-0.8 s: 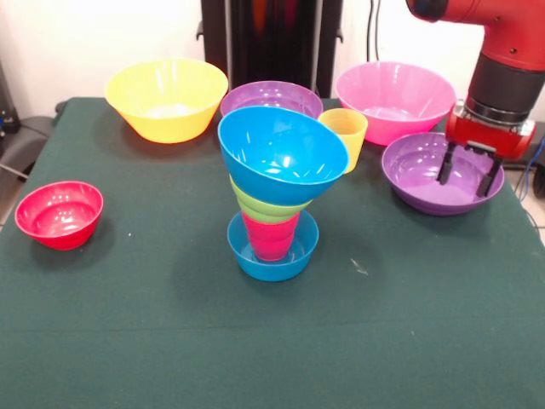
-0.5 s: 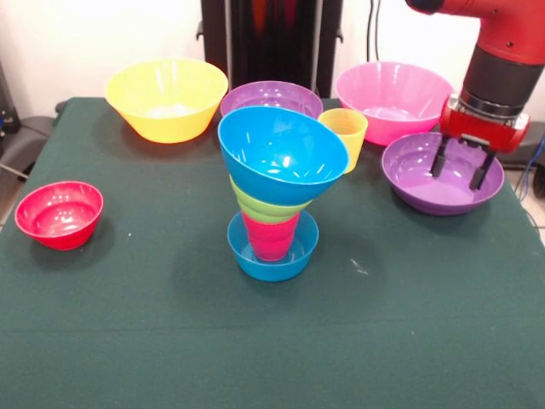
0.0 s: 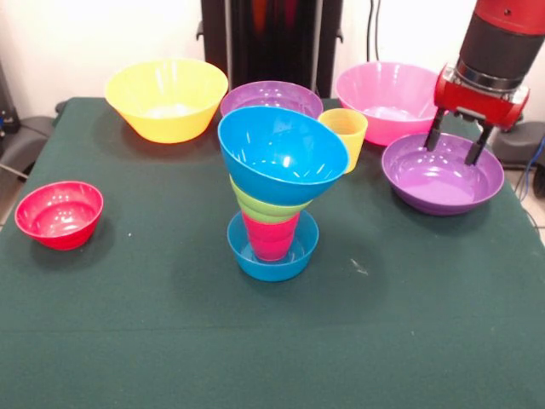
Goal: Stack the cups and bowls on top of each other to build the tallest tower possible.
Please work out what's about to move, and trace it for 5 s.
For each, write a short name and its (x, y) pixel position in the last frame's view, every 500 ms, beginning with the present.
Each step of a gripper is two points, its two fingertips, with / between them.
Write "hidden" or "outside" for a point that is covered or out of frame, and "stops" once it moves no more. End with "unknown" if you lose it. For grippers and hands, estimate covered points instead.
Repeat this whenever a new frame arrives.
purple shallow bowl: (443, 173) (443, 173) (443, 173) (443, 173) (443, 173) (443, 173) (441, 172) (440, 172) (440, 173) (448, 176) (468, 176)
gripper: (466, 163)/(436, 152) (491, 163)/(458, 153) (518, 174)/(485, 164) (543, 183)/(511, 174) (537, 190)/(507, 181) (510, 188)/(484, 177) (501, 190)/(477, 179) (495, 189)/(473, 178) (492, 192)/(480, 186) (496, 192)/(496, 192) (530, 191)/(530, 191)

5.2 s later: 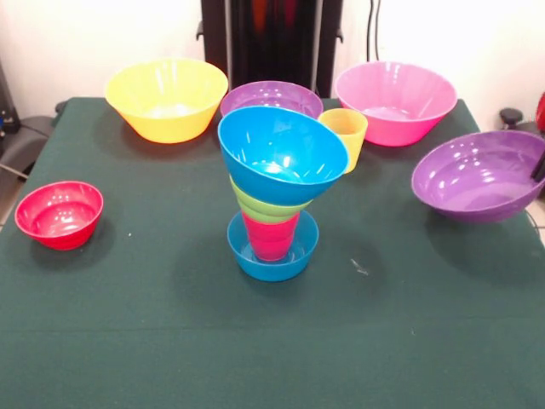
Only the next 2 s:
purple shallow bowl: (481, 176) (505, 122) (507, 71) (434, 14) (320, 3)

